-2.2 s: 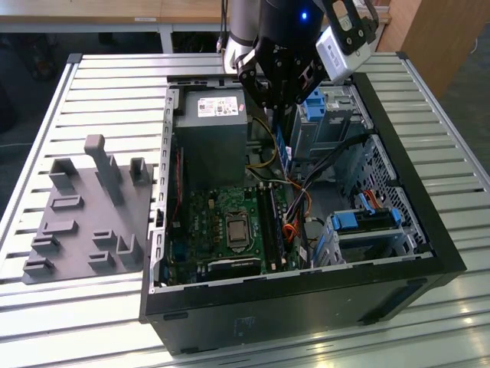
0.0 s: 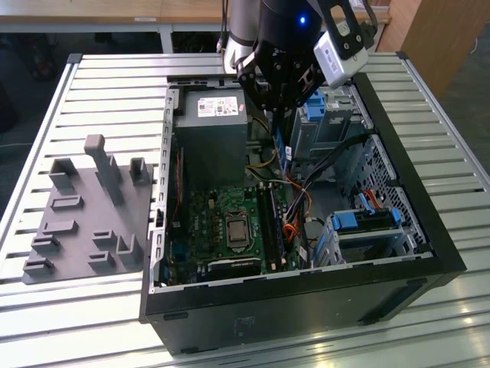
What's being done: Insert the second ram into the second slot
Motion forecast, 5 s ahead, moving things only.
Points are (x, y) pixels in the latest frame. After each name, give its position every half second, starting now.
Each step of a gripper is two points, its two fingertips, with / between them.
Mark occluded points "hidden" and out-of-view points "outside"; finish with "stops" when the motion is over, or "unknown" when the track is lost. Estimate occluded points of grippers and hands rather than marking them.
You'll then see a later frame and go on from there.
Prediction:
blue RAM stick: (278, 145) (278, 146) (277, 146) (277, 147) (277, 148) (277, 149) (277, 151) (277, 152) (276, 154) stops
black robot gripper: (274, 137)/(279, 136) (274, 138)/(279, 137) (274, 139)/(279, 138) (274, 139)/(279, 139) (274, 140)/(279, 140) (274, 142)/(278, 141) (273, 143)/(278, 142) (273, 145)/(278, 144) (273, 146)/(278, 145) stops

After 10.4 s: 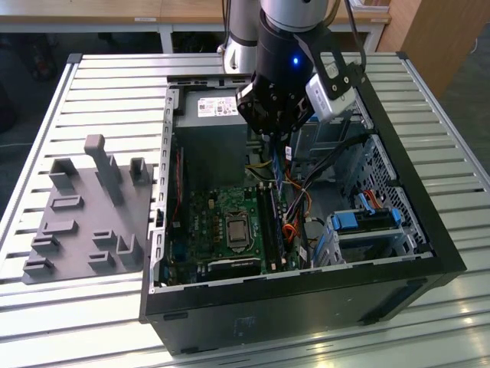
blue RAM stick: (275, 166) (275, 167) (275, 168) (274, 170) (274, 172) (274, 173) (274, 174) stops
black robot gripper: (272, 159)/(276, 158) (272, 160)/(276, 159) (272, 161)/(276, 160) (271, 163)/(276, 162) (271, 165)/(276, 164) (271, 166)/(276, 166) (271, 168)/(275, 167) stops

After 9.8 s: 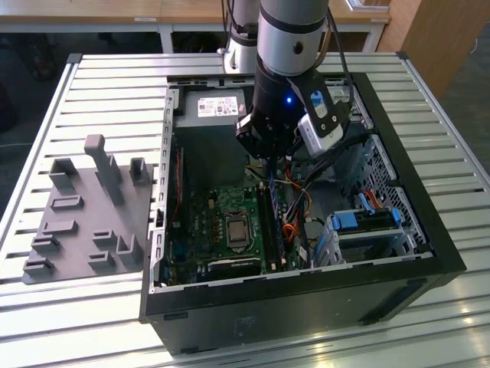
blue RAM stick: (272, 186) (272, 187) (272, 188) (272, 189) (271, 192) (271, 194) (271, 196) (271, 198) (270, 200) stops
black robot gripper: (269, 179)/(273, 179) (269, 180)/(273, 179) (269, 181)/(273, 180) (269, 182)/(273, 181) (268, 185)/(272, 184) (267, 187)/(272, 187) (267, 189)/(272, 188) (267, 191)/(271, 190) (266, 193)/(271, 192) stops

